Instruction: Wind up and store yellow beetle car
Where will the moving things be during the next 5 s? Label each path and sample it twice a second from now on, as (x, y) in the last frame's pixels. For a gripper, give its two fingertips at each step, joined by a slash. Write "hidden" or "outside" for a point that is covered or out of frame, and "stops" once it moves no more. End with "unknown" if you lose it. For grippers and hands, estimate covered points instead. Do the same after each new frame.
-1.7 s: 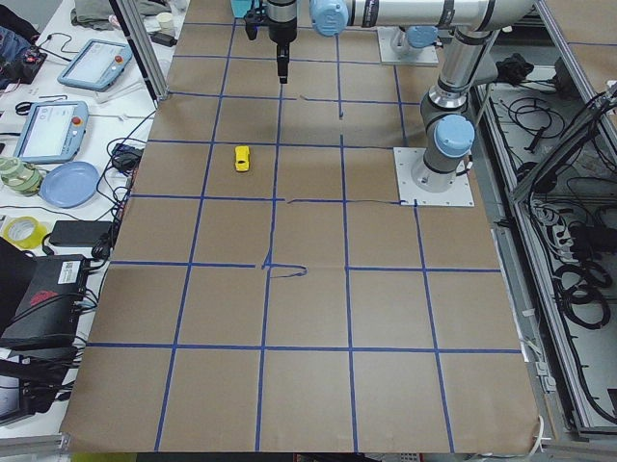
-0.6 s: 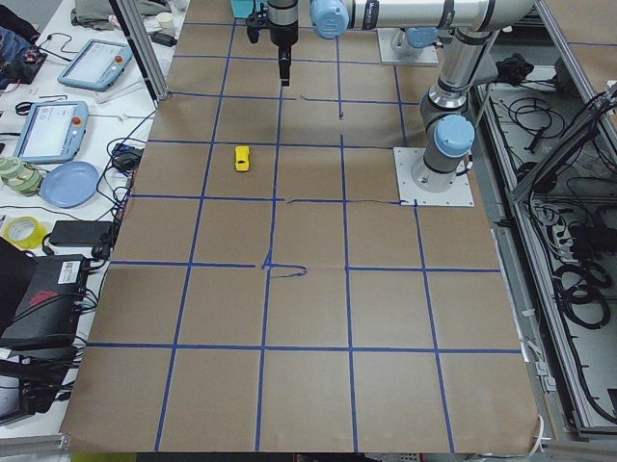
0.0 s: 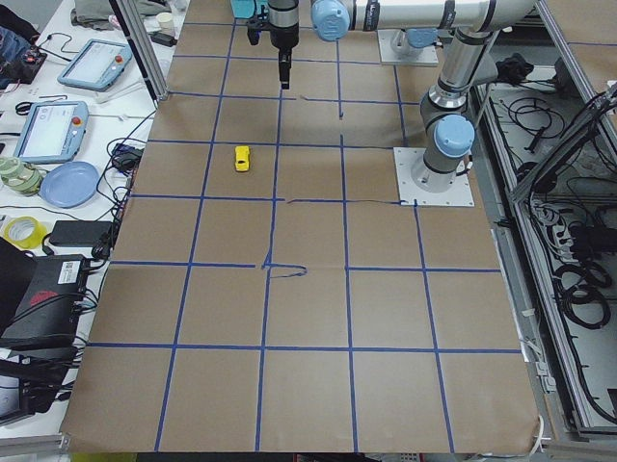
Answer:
robot's left gripper: (286, 89)/(287, 70) (286, 90)/(287, 71) (286, 90)/(287, 71) (285, 89)/(287, 70) (285, 88)/(286, 69) (286, 89)/(287, 70) (285, 90)/(287, 70) (285, 92)/(285, 73) (277, 108)/(273, 88) (266, 125)/(251, 107) (264, 135)/(240, 124)

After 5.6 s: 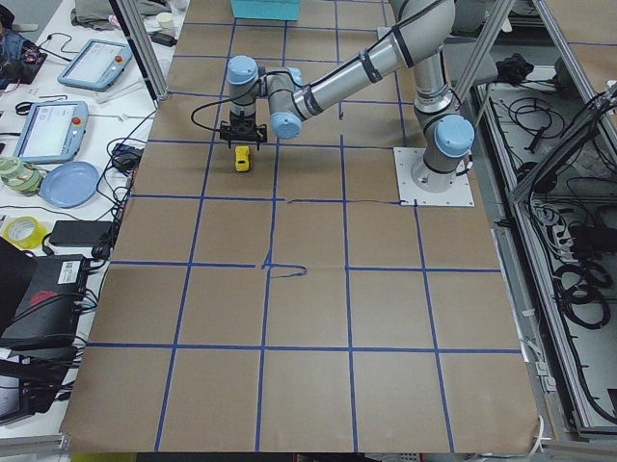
yellow beetle toy car: (242, 158) (242, 158) (242, 158) (242, 156) (241, 154) (241, 152) (243, 145) (246, 137) (248, 131) (246, 138) (243, 148)
robot's left gripper: (257, 149)/(232, 147) (257, 152)/(232, 154) (259, 157)/(235, 159) (257, 157)/(233, 158) (257, 157)/(233, 158) (249, 154)/(237, 155) (248, 136)/(236, 135) (255, 125)/(243, 123) (255, 131)/(244, 129) (252, 140)/(241, 138) (249, 149)/(237, 148)

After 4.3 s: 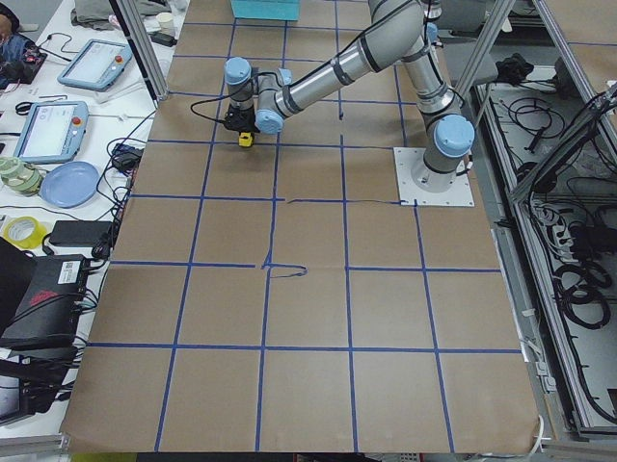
yellow beetle toy car: (247, 135) (244, 145) (241, 155) (238, 164) (238, 170) (237, 175) (246, 141) (258, 97) (266, 64) (274, 34) hidden
robot's left gripper: (253, 136)/(242, 134) (250, 146)/(239, 144) (247, 155)/(236, 154) (245, 165)/(234, 164) (244, 175)/(232, 173) (245, 178)/(233, 177) (247, 169)/(226, 166) (244, 149)/(223, 137) (241, 116)/(228, 98) (258, 93)/(252, 75) (263, 88)/(261, 70)

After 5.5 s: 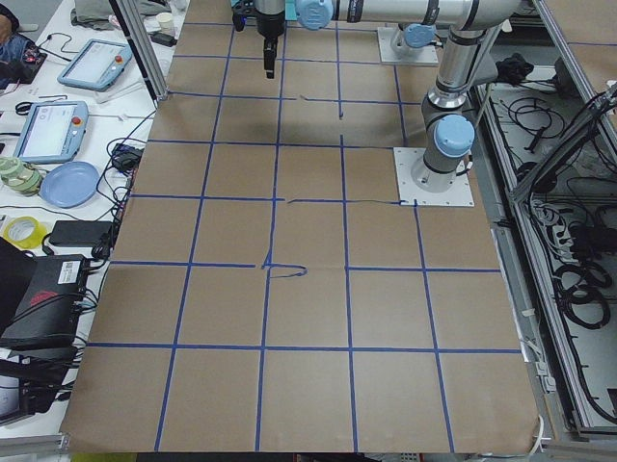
robot's left gripper: (271, 79)/(273, 60) (279, 82)/(284, 62) (280, 81)/(286, 62) (280, 82)/(286, 63) (280, 84)/(286, 65) stops
robot's right gripper: outside outside (280, 12)/(262, 7) (282, 22)/(263, 19) (282, 26)/(264, 23) (284, 29)/(267, 27) (282, 30)/(272, 29) (283, 24)/(274, 22) (275, 2)/(265, 0) outside outside

